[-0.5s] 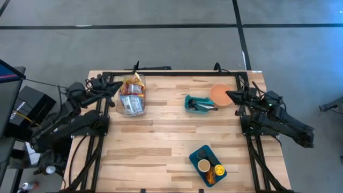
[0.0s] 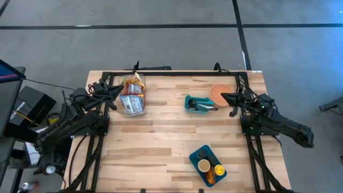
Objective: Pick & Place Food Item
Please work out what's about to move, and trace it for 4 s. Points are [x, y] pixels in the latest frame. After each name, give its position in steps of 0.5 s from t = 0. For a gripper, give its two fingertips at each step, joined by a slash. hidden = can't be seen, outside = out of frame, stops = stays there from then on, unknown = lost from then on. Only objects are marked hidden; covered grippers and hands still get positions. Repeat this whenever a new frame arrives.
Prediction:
robot's left gripper: [124, 86]/[124, 86] [128, 89]/[129, 89] stops

